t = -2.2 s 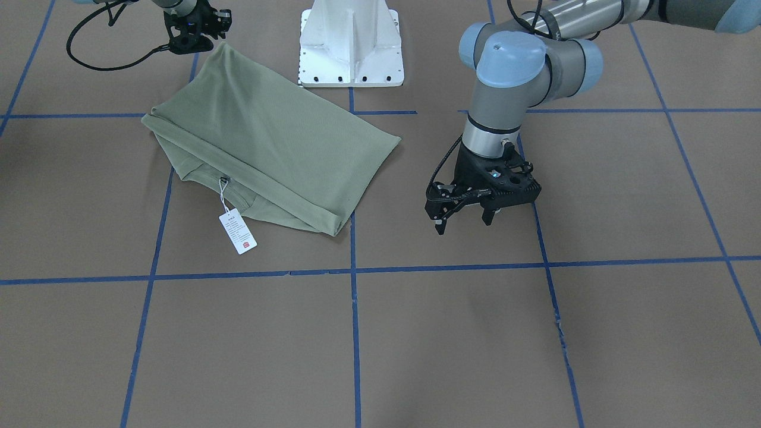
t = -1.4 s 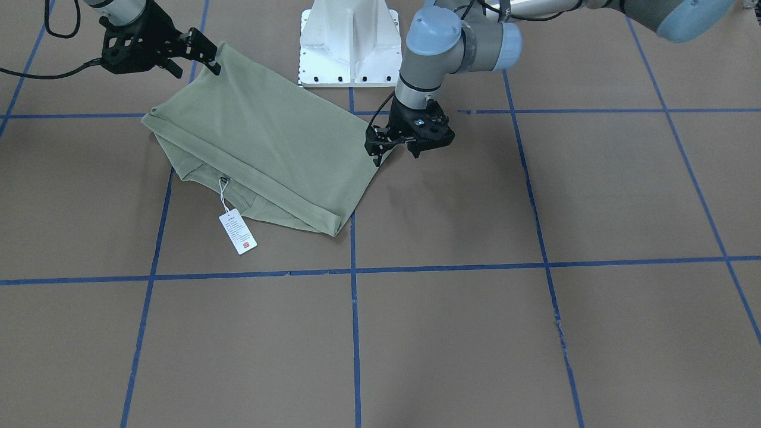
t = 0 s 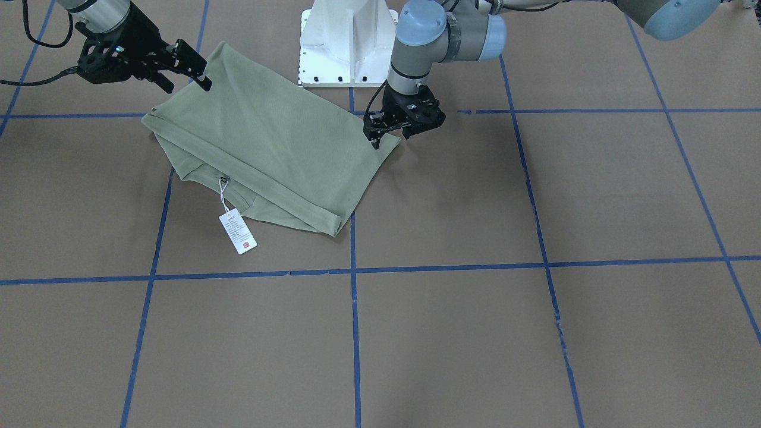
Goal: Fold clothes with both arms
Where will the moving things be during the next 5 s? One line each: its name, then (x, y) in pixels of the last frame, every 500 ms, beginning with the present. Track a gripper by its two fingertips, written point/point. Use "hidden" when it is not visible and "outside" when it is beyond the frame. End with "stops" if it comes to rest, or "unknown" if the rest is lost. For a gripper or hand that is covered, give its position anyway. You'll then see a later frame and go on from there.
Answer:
olive green shirt with white tag: (266, 147) (269, 149) (272, 151) (275, 153) (306, 188) (337, 223) (342, 240) (342, 248) (345, 250) stops
robot's left gripper: (404, 138)/(375, 147) (400, 139)/(377, 146) (388, 143)/(387, 144) (398, 160)/(396, 160) (420, 215)/(419, 216) (447, 286)/(445, 286) (420, 342)/(417, 342) (442, 360)/(410, 360) (492, 337)/(441, 336) (538, 242)/(489, 236) (514, 177)/(467, 170)
robot's right gripper: (210, 88)/(175, 91) (208, 88)/(174, 91) (208, 89)/(174, 91) (206, 90)/(171, 92) (204, 92)/(169, 94) (205, 94)/(170, 96) (205, 95)/(170, 97) (204, 100)/(169, 101) (232, 129)/(193, 132) (296, 142)/(254, 147) (305, 145)/(266, 152)

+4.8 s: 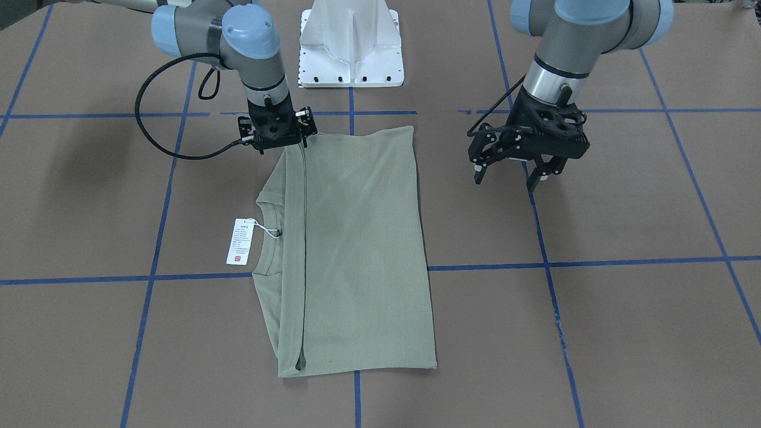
robot's left gripper: (528, 192)/(480, 184) (507, 171)/(461, 163) (506, 171)/(460, 163) (504, 171)/(458, 163) (496, 168)/(451, 161) (491, 166)/(446, 158) stops
robot's right gripper: (304, 145)/(264, 151) (305, 147)/(266, 154) (301, 148)/(263, 155) (295, 149)/(257, 155) (279, 151)/(241, 156) (275, 145)/(236, 152) (301, 162)/(262, 170) (300, 175)/(260, 183) (297, 177)/(257, 185) (287, 178)/(248, 185) (266, 178)/(226, 184)

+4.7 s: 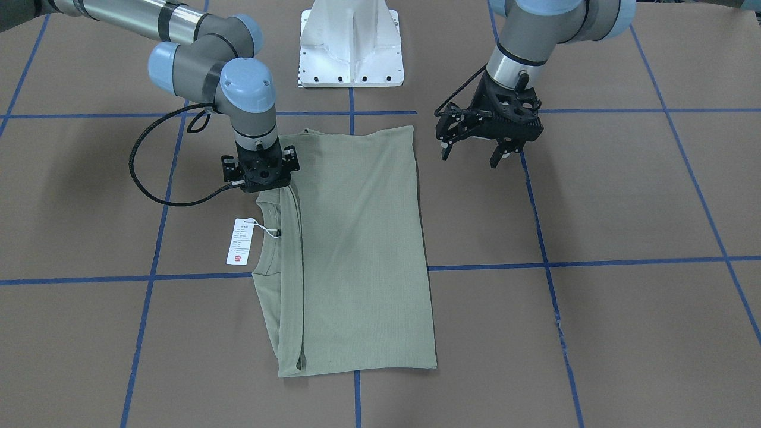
robot's right gripper: (283, 179)/(244, 186) (260, 177)/(219, 183) (265, 180)/(222, 187) (290, 204)/(248, 212) (289, 223)/(247, 230) (286, 225)/(244, 232) (280, 226)/(238, 233) (257, 235)/(213, 243) (258, 243)/(213, 253) (284, 275)/(239, 287) (297, 296)/(252, 308)

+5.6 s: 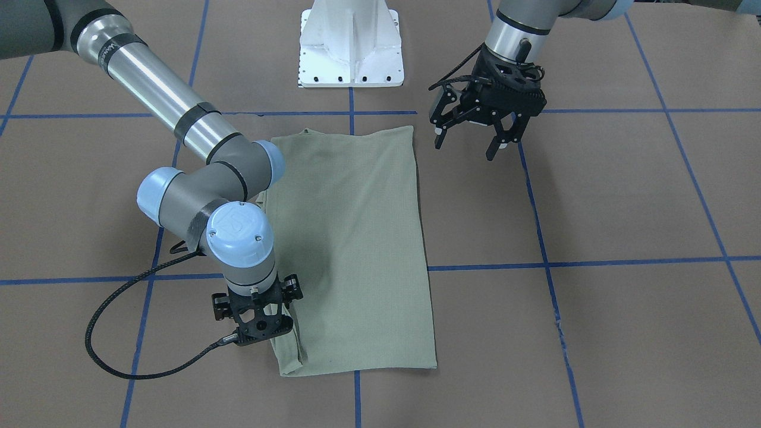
robot's left gripper: (486, 159)/(439, 148) (484, 158)/(437, 147) (484, 157)/(437, 146) (476, 143)/(435, 133) (446, 124)/(415, 121) (416, 119)/(385, 122) (417, 131)/(386, 136) (417, 136)/(388, 142) (410, 140)/(387, 145) (405, 143)/(394, 145) (396, 136)/(394, 137)
robot's right gripper: (285, 305)/(240, 317) (269, 314)/(222, 327) (261, 315)/(213, 329) (263, 275)/(217, 288) (266, 193)/(221, 204) (270, 143)/(226, 152) (269, 140)/(225, 148) (269, 140)/(225, 149) (268, 141)/(225, 149) (271, 140)/(228, 148) (282, 135)/(241, 141)

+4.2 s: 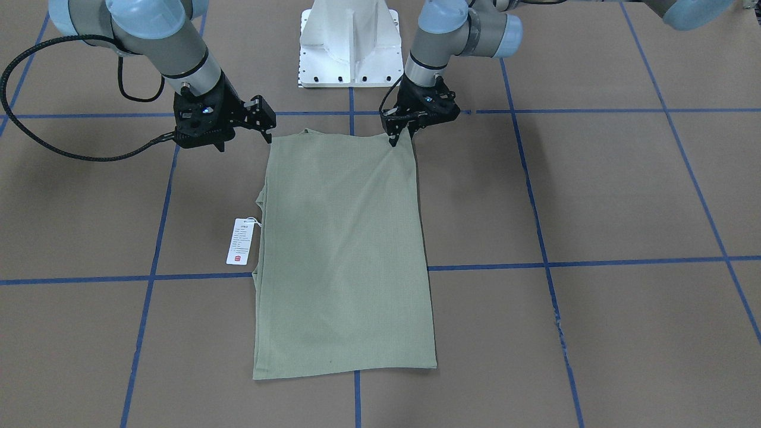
olive green shirt with white tag: (342, 256) (343, 255) (343, 254) (344, 253) (344, 253) (344, 252) (344, 252) (344, 252) (344, 248) (344, 248) (347, 217)
robot's left gripper: (407, 142)/(391, 145) (399, 141)/(397, 141) (392, 133)/(390, 133) (391, 131)/(388, 131) (390, 131)/(388, 131) (391, 131)/(389, 131) (391, 131)/(388, 131) (391, 131)/(389, 132) (391, 132)/(389, 132) (392, 131)/(390, 132) (387, 108)/(385, 108)
robot's right gripper: (269, 141)/(226, 149) (275, 138)/(232, 146) (293, 130)/(252, 133) (310, 124)/(274, 116) (305, 134)/(275, 119) (304, 142)/(274, 126) (305, 148)/(276, 131) (305, 148)/(277, 132) (297, 145)/(289, 141) (300, 141)/(298, 140) (306, 129)/(304, 128)

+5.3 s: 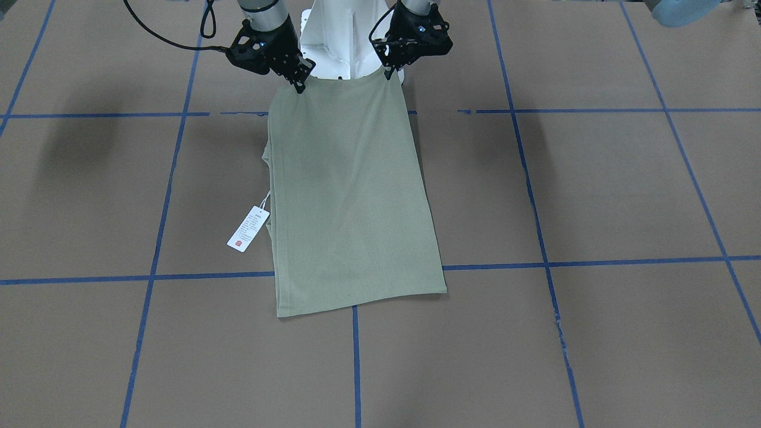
olive green shirt with white tag: (350, 195) (347, 174) (349, 194) (350, 213) (350, 218) stops
robot's left gripper: (390, 78)/(388, 78) (395, 64)/(393, 64) (397, 96)/(395, 96) (404, 149)/(402, 150) (403, 189)/(401, 190) (424, 232)/(416, 235) (480, 258)/(439, 273) (537, 266)/(490, 276) (693, 233)/(636, 230) outside/(745, 174) outside/(749, 163)
robot's right gripper: (303, 98)/(302, 97) (300, 67)/(298, 67) (305, 105)/(303, 104) (303, 171)/(301, 170) (310, 206)/(308, 205) (304, 230)/(302, 229) (298, 274)/(278, 255) (246, 301)/(210, 277) (68, 311)/(18, 304) outside outside

